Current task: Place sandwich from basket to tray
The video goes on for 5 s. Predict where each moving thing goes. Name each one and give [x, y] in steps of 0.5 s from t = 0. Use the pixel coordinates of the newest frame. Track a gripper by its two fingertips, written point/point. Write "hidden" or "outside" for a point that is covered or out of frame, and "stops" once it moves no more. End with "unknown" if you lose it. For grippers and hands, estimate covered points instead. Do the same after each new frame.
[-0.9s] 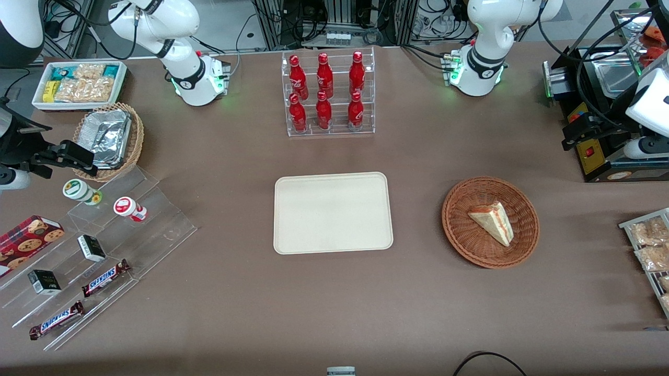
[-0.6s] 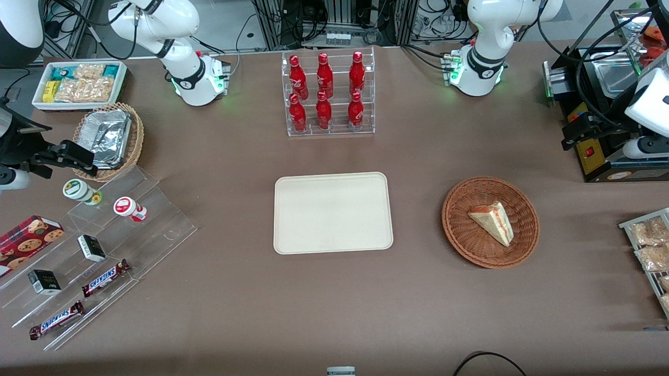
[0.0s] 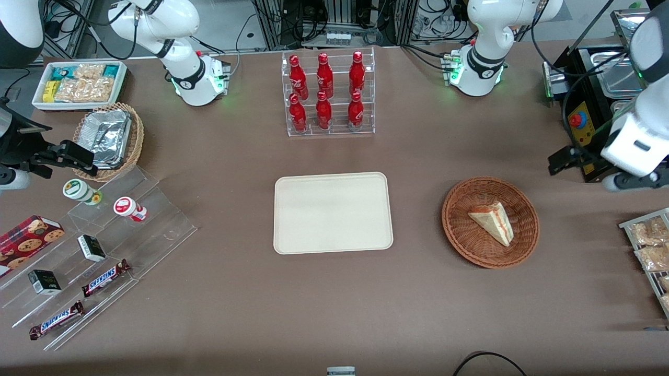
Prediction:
triangular sandwich: [493, 222] [493, 222] [493, 222] [493, 222] [493, 222] [493, 222] [493, 222] [493, 222] [493, 222] [474, 214] [450, 202]
gripper: [551, 172]/[592, 167] [518, 195]/[550, 183] [504, 207]/[529, 190] [500, 212]/[522, 195] [494, 219]/[515, 202] [491, 218]/[512, 201] [487, 221]/[507, 204] [483, 223]/[503, 207] [487, 220]/[496, 213] [490, 206]/[496, 202] [452, 192]/[458, 189]

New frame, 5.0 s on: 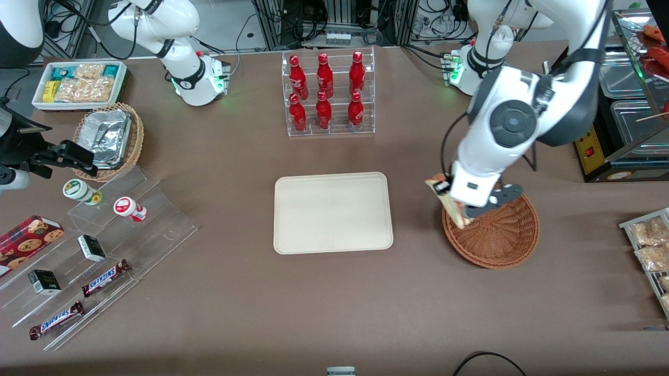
triangular sandwich: [448, 202] [410, 195] [357, 204] [339, 207] stops
gripper: [449, 191]/[454, 188] [402, 175]/[407, 173] [354, 186]/[358, 186] [336, 193]/[340, 193] [334, 196]/[338, 196] [328, 196]/[343, 196] [322, 193]/[352, 190] [372, 187]/[406, 178] [446, 183]/[486, 173] [537, 161]/[582, 157] [562, 144]/[607, 142]

